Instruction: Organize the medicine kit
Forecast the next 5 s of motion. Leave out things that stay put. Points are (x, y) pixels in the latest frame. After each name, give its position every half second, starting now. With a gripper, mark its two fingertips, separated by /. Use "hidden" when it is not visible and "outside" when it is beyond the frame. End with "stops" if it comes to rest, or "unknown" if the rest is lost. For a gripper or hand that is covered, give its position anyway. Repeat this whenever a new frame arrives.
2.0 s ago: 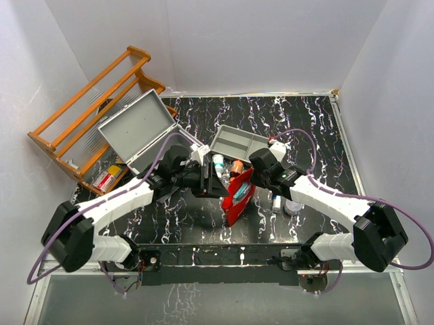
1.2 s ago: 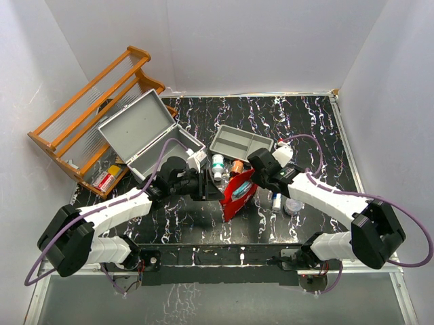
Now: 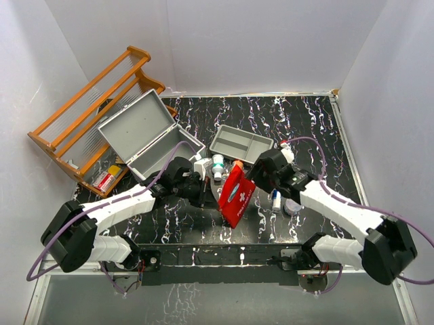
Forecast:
robot's right gripper: (246, 176)/(256, 183) (242, 190)/(253, 189) (226, 213)/(233, 209) (217, 210)/(225, 207) (221, 208)/(224, 207) (222, 207)/(228, 205) (221, 208)/(227, 206) (223, 208)/(225, 207) (222, 211)/(229, 208) (223, 214)/(230, 211) (218, 213)/(226, 209)

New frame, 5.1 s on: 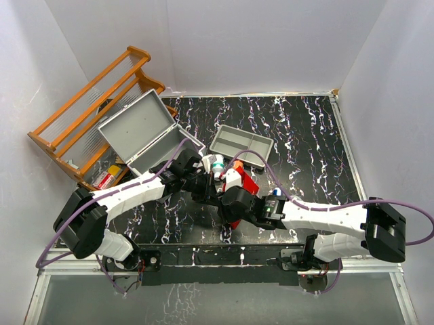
red first aid pouch: (240, 194) (240, 194) (241, 194) (239, 196) (239, 198) (238, 200) (238, 194) (222, 189) (207, 184) (191, 162) (174, 142)
robot's left gripper: (221, 205)/(221, 205) (221, 205)/(221, 205) (223, 202)/(223, 202) (221, 203)/(221, 203) (220, 203)/(221, 203) (219, 204)/(220, 204) (219, 201)/(220, 201) (217, 197)/(217, 197) (207, 183)/(208, 184) (199, 148)/(200, 149) (172, 134)/(173, 134)
robot's right gripper: (218, 212)/(225, 209) (223, 210)/(225, 209) (227, 208)/(229, 207) (230, 203)/(233, 202) (235, 197)/(237, 196) (251, 184)/(253, 184) (257, 173)/(259, 173) (253, 172)/(255, 171) (240, 171)/(254, 164) (237, 171)/(251, 167) (236, 169)/(249, 165)

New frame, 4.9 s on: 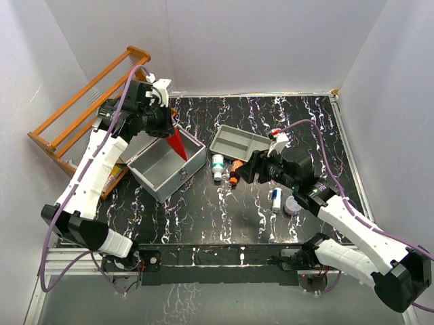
red first aid pouch: (176, 140) (175, 145) (180, 148) (181, 149) (181, 149) (181, 149) (179, 149) (174, 152) (176, 154) (171, 163) (170, 166)
robot's left gripper: (175, 132)/(176, 132) (178, 138)/(179, 138) (173, 147)/(174, 146) (151, 151)/(159, 147) (146, 153)/(160, 141) (176, 161)/(187, 150) (179, 158)/(179, 157) (170, 160)/(171, 159) (176, 159)/(177, 158) (154, 168)/(164, 161) (150, 161)/(164, 155)

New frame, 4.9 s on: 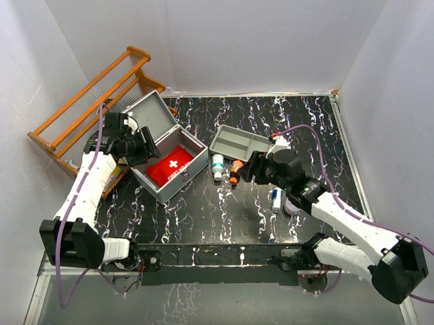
amber bottle with orange cap: (236, 172) (236, 172) (237, 169) (239, 165) (240, 153) (240, 130) (239, 134) stops
robot's left gripper: (148, 161)/(161, 155) (152, 155)/(168, 152) (151, 152)/(171, 149) (149, 152)/(170, 148) (152, 152)/(172, 148) (156, 151)/(175, 146) (157, 152)/(175, 147) (150, 151)/(170, 145) (135, 155)/(159, 148) (133, 158)/(156, 151) (139, 161)/(161, 154)
robot's right gripper: (238, 170)/(251, 170) (235, 167)/(250, 171) (232, 169)/(245, 172) (232, 170)/(241, 171) (235, 150)/(245, 149) (234, 128)/(242, 123) (234, 135)/(240, 128) (233, 138)/(241, 129) (233, 133)/(246, 129) (213, 168)/(230, 168) (213, 169)/(228, 169)

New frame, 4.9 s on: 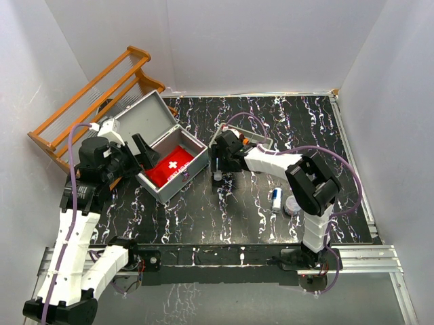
white bottle with green label: (218, 167) (220, 165) hidden hidden (231, 147) stops
small white and blue tube: (277, 200) (277, 200) (277, 200) (277, 200) (277, 200) (277, 200) (277, 200) (277, 200) (270, 180) (260, 155) (256, 150)
robot's left gripper: (138, 161)/(160, 154) (140, 161)/(162, 154) (140, 161)/(162, 154) (143, 161)/(165, 155) (144, 162)/(165, 155) (142, 165)/(164, 158) (139, 162)/(162, 156) (143, 160)/(165, 155) stops
robot's right gripper: (213, 170)/(228, 170) (216, 168)/(226, 168) (219, 157)/(229, 153) (227, 150)/(235, 143) (230, 152)/(238, 142) (234, 147)/(247, 138) (259, 166)/(275, 166) (270, 194)/(284, 197) (268, 194)/(275, 195) (257, 149)/(264, 152) (254, 145)/(268, 149)

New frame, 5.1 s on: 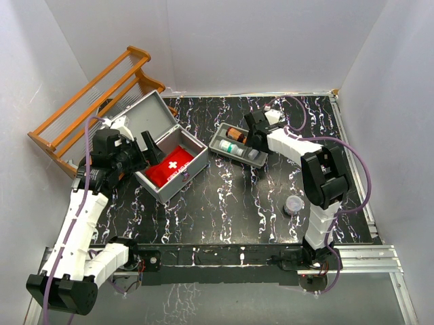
red first aid pouch: (170, 166) (170, 166) (170, 166) (170, 166) (173, 167) (184, 176) (189, 181) (190, 181) (201, 179) (207, 180) (210, 180)
grey metal case with lid: (155, 147) (155, 147) (155, 147) (155, 147) (159, 146) (175, 153) (182, 157) (182, 157) (194, 155) (201, 155) (204, 155)
grey divided tray: (241, 145) (241, 145) (242, 146) (247, 149) (253, 156) (258, 158) (262, 152) (266, 146) (255, 144) (232, 150) (211, 162)
amber bottle with orange cap: (237, 136) (237, 136) (239, 137) (242, 141) (247, 147) (252, 149) (256, 144) (257, 139) (245, 137) (223, 144) (202, 155)
white bottle with green label: (231, 148) (231, 148) (233, 149) (238, 153) (243, 161) (248, 164) (253, 159) (255, 154) (246, 153) (226, 161) (207, 172)
small white and blue tube: (256, 150) (257, 151) (259, 153) (264, 156) (270, 162) (274, 163) hidden (285, 152) (274, 150) (253, 155) (233, 164)
robot's left gripper: (143, 161)/(165, 154) (125, 167)/(148, 157) (121, 168)/(144, 159) (129, 176)/(145, 169) (139, 177)/(146, 174) (150, 174)/(152, 173) (150, 178)/(159, 175) (151, 174)/(157, 172) (163, 171)/(166, 170) (168, 171)/(175, 167) (151, 161)/(159, 156)
robot's right gripper: (253, 145)/(267, 149) (247, 144)/(254, 145) (246, 149)/(249, 150) (253, 152)/(255, 152) (261, 162)/(263, 162) (264, 163)/(266, 164) (271, 155)/(273, 156) (273, 151)/(275, 152) (262, 147)/(264, 147) (237, 154)/(239, 154) (218, 163)/(220, 163)

